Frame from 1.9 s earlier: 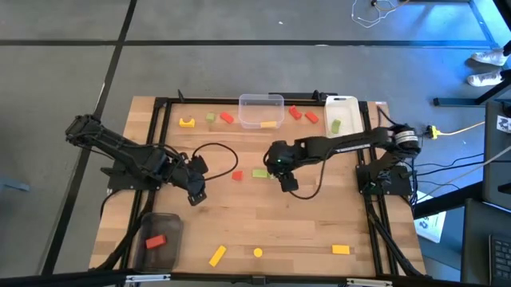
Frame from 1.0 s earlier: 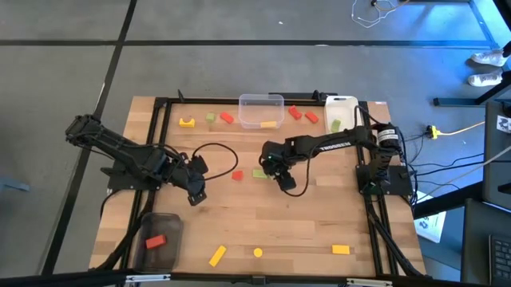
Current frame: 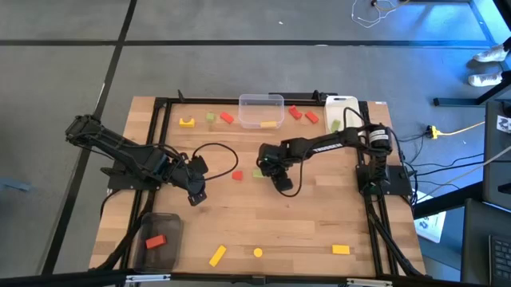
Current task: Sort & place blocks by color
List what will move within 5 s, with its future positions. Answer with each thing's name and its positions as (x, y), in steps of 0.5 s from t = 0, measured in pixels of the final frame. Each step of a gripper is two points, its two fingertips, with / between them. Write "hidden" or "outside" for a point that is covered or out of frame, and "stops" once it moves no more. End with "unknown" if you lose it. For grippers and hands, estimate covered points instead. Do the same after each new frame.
robot's left gripper: (201, 178)/(205, 187) (201, 178)/(205, 187) (201, 177)/(205, 186) (202, 176)/(206, 185) (204, 171)/(209, 179) (215, 169)/(218, 179) (215, 169)/(218, 179) (215, 168)/(218, 178) (215, 165)/(219, 175) (218, 162)/(220, 172) (238, 167)/(237, 176)
robot's right gripper: (271, 178)/(270, 172) (274, 175)/(272, 169) (293, 168)/(292, 162) (313, 158)/(312, 152) (324, 131)/(328, 125) (336, 117)/(343, 115) (338, 122)/(344, 120) (334, 121)/(344, 119) (306, 126)/(313, 120) (290, 154)/(292, 145) (287, 173)/(286, 162)

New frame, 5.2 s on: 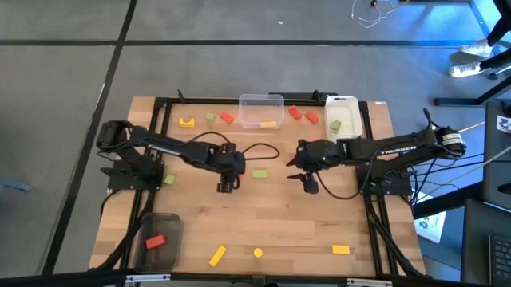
red triangular block: (237, 175) (237, 175) (237, 175) (239, 176) hidden hidden hidden hidden hidden (172, 237) (172, 237)
robot's left gripper: (238, 166)/(237, 176) (242, 168)/(240, 177) (241, 171)/(240, 179) (241, 174)/(240, 179) (231, 182)/(230, 188) (199, 212)/(199, 218) (170, 230)/(172, 236) (168, 229)/(172, 237) (174, 222)/(178, 230) (192, 197)/(196, 206) (199, 187)/(202, 196)
robot's right gripper: (287, 178)/(286, 166) (287, 178)/(286, 167) (288, 178)/(286, 167) (288, 178)/(286, 167) (288, 178)/(286, 167) (290, 185)/(286, 174) (291, 188)/(287, 177) (290, 188)/(286, 177) (286, 185)/(283, 174) (277, 176)/(277, 165) (263, 179)/(263, 168)

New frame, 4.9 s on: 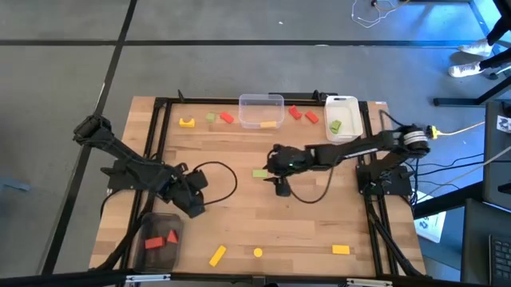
green rectangular block: (260, 173) (260, 173) (260, 173) (259, 172) (256, 163) hidden hidden hidden hidden hidden hidden
robot's left gripper: (199, 187)/(202, 196) (199, 187)/(202, 196) (199, 187)/(203, 196) (199, 187)/(203, 196) (199, 187)/(203, 196) (199, 187)/(203, 195) (204, 177)/(207, 186) (207, 173)/(210, 182) (226, 164)/(229, 173) (230, 162)/(233, 171) (230, 162)/(233, 172)
robot's right gripper: (264, 179)/(263, 169) (263, 174)/(264, 164) (264, 179)/(264, 169) (264, 175)/(264, 169) (259, 167)/(260, 161) (262, 155)/(263, 148) (291, 129)/(294, 123) (307, 118)/(311, 113) (340, 115)/(345, 110) (335, 121)/(340, 118) (335, 123)/(341, 121)

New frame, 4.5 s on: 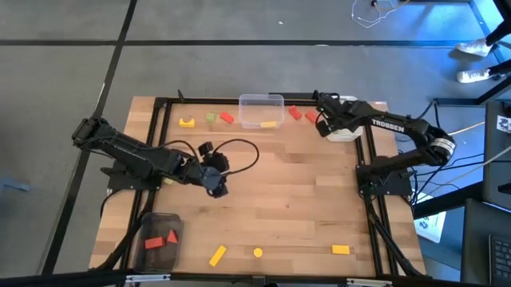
robot's left gripper: (230, 162)/(233, 171) (230, 162)/(233, 172) (230, 164)/(233, 173) (216, 185)/(219, 193) (208, 225)/(211, 233) (217, 246)/(220, 254) (220, 248)/(224, 258) (213, 246)/(219, 254) (214, 248)/(219, 256) stops
robot's right gripper: (335, 121)/(340, 118) (335, 123)/(341, 121) (333, 124)/(343, 120) (316, 123)/(325, 116) (296, 153)/(299, 142) (293, 170)/(294, 158) stops

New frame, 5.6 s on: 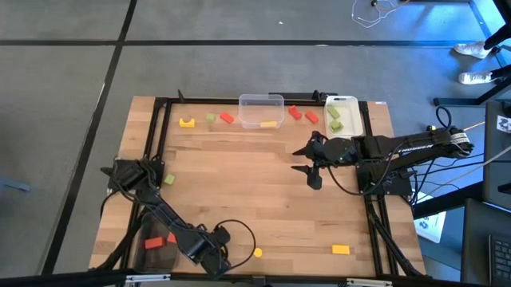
robot's left gripper: (214, 244)/(218, 250) (217, 226)/(220, 230) (231, 170)/(234, 174) (250, 110)/(253, 113) (255, 106)/(258, 109) (254, 108)/(258, 112) (258, 114)/(261, 119) (246, 165)/(244, 172) (247, 207)/(244, 217) (253, 243)/(250, 252) (259, 244)/(256, 254)
robot's right gripper: (292, 167)/(293, 155) (291, 167)/(293, 155) (292, 165)/(293, 152) (292, 159)/(295, 147) (292, 159)/(295, 147) (292, 159)/(295, 147) (293, 158)/(297, 146) (299, 182)/(297, 169) stops

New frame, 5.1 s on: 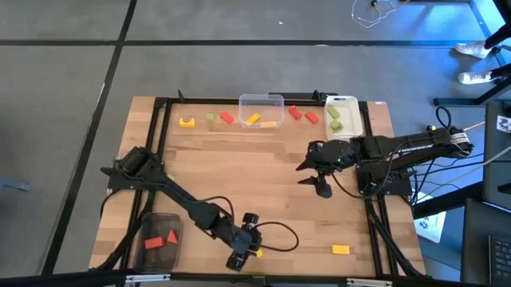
yellow cylinder block: (258, 253) (257, 253) (257, 253) (257, 253) (257, 253) (258, 252) (258, 251) (259, 248) (260, 245) (260, 242) (259, 241)

